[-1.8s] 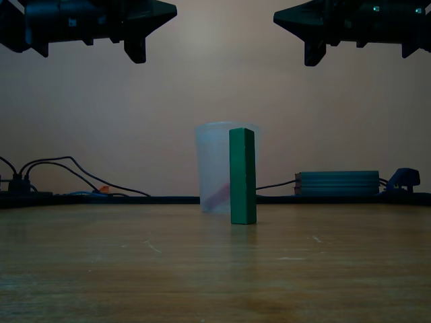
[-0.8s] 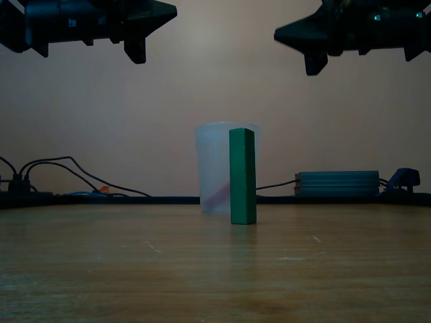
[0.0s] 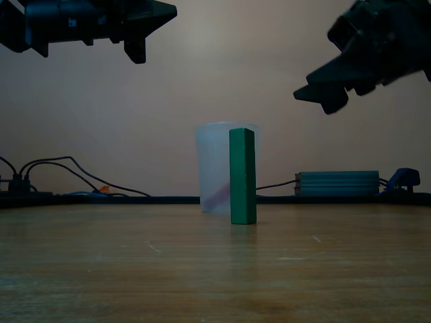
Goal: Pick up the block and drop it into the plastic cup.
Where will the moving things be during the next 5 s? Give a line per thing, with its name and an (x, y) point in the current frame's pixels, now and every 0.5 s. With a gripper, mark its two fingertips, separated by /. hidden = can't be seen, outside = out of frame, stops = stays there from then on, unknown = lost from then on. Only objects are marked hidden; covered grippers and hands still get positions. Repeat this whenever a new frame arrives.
green block: (242, 176) (242, 176) (242, 176) (241, 176) (236, 176) (233, 175) (238, 175) (262, 160) (279, 113) (260, 88) (245, 121)
right gripper: (308, 79)/(294, 95) (333, 94)/(313, 114) (295, 129)/(281, 141) (261, 153)/(252, 160) (238, 156)/(228, 164) (223, 157)/(215, 166) (224, 163)/(220, 169) (249, 150)/(245, 156) (270, 103)/(267, 110) (252, 69)/(253, 77) (239, 78)/(241, 90)

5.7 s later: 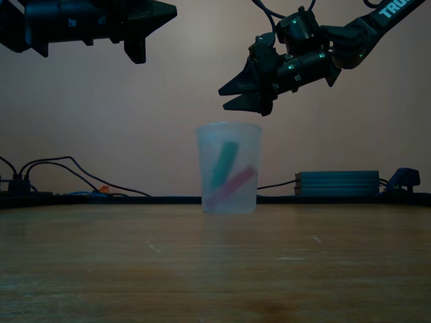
green block: (224, 167) (232, 181) stops
right gripper: (220, 92)/(224, 106) (235, 71)/(237, 80) (273, 59)/(272, 63) (295, 73)/(292, 79) (301, 75)/(299, 78) (303, 75)/(303, 78) stops

